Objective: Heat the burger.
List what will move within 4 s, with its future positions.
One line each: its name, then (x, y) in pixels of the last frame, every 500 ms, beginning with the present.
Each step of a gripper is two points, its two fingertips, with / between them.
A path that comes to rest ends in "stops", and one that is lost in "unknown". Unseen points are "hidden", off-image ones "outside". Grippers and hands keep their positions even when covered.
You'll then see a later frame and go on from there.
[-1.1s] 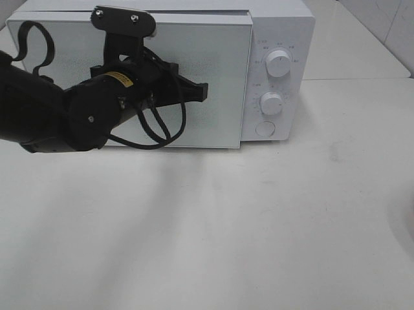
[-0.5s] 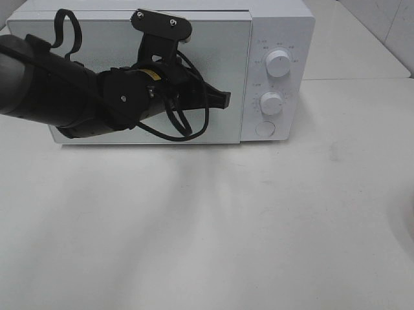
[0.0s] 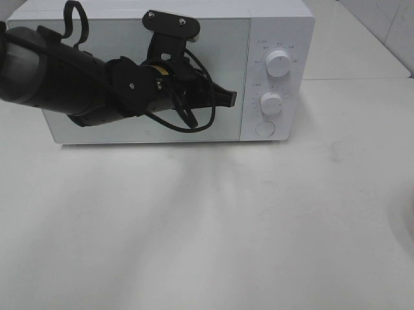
black gripper: (235, 98)/(207, 77) (216, 115)/(196, 94) (190, 166)/(181, 131) (146, 189)/(136, 141) outside outside outside outside outside

